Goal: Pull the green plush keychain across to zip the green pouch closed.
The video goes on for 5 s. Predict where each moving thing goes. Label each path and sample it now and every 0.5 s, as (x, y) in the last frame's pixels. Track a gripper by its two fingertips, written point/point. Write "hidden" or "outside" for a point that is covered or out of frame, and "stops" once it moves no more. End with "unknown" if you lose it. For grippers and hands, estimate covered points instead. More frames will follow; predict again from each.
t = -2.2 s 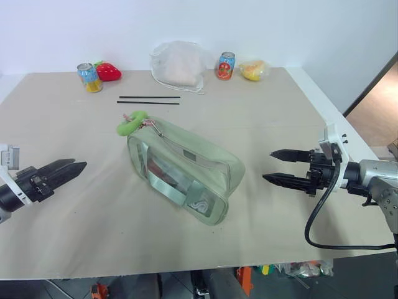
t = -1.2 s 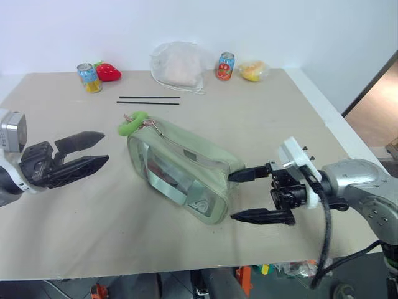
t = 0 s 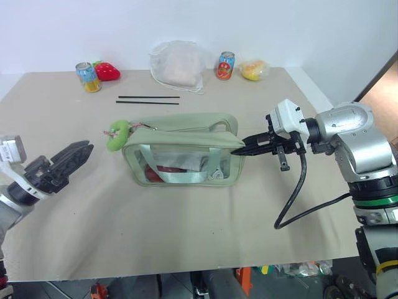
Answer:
green zippered pouch: (183, 150) (179, 153) (178, 154) (179, 154) (179, 154) (180, 154) (181, 153) (180, 153) (176, 153) stops
green plush keychain: (119, 135) (119, 129) (120, 127) (127, 124) (134, 122) (141, 120) (143, 119) (142, 121) (135, 123) stops
left gripper: (90, 141)/(94, 146) (100, 126)/(103, 133) (117, 129)/(119, 132) (127, 126)/(129, 128) (134, 120)/(136, 121) (141, 113)/(143, 115) (148, 113)/(151, 115) (140, 123)/(142, 125) (110, 145)/(111, 146) (114, 149)/(115, 151) (126, 153)/(127, 154)
right gripper: (233, 147)/(231, 153) (227, 155)/(225, 161) (226, 157)/(224, 162) (226, 157)/(224, 162) (226, 157)/(223, 162) (225, 156)/(223, 161) (225, 156)/(222, 161) stops

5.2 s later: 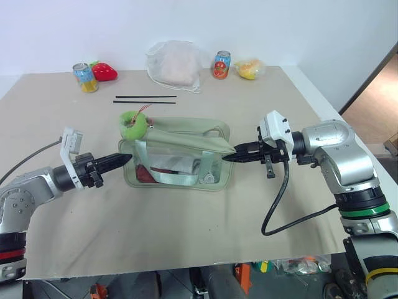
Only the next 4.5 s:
green zippered pouch: (176, 153) (185, 157) (187, 158) (192, 157) (192, 157) (192, 157) (192, 156) (196, 153) (194, 149) (191, 148)
green plush keychain: (134, 125) (139, 132) (142, 133) (147, 132) (147, 132) (148, 130) (163, 124) (231, 98) (258, 132) (254, 146)
left gripper: (131, 154)/(132, 156) (137, 161)/(139, 163) (141, 163)/(142, 164) (144, 161)/(146, 162) (145, 160)/(146, 162) (145, 159)/(146, 161) (147, 159)/(148, 160) stops
right gripper: (225, 153)/(222, 158) (241, 148)/(244, 177) (215, 96)/(215, 133) (150, 107)/(154, 148) (147, 116)/(150, 146) (148, 127)/(150, 143) (166, 126)/(166, 133) (236, 88)/(233, 95) (288, 129)/(290, 133) (256, 151)/(255, 157)

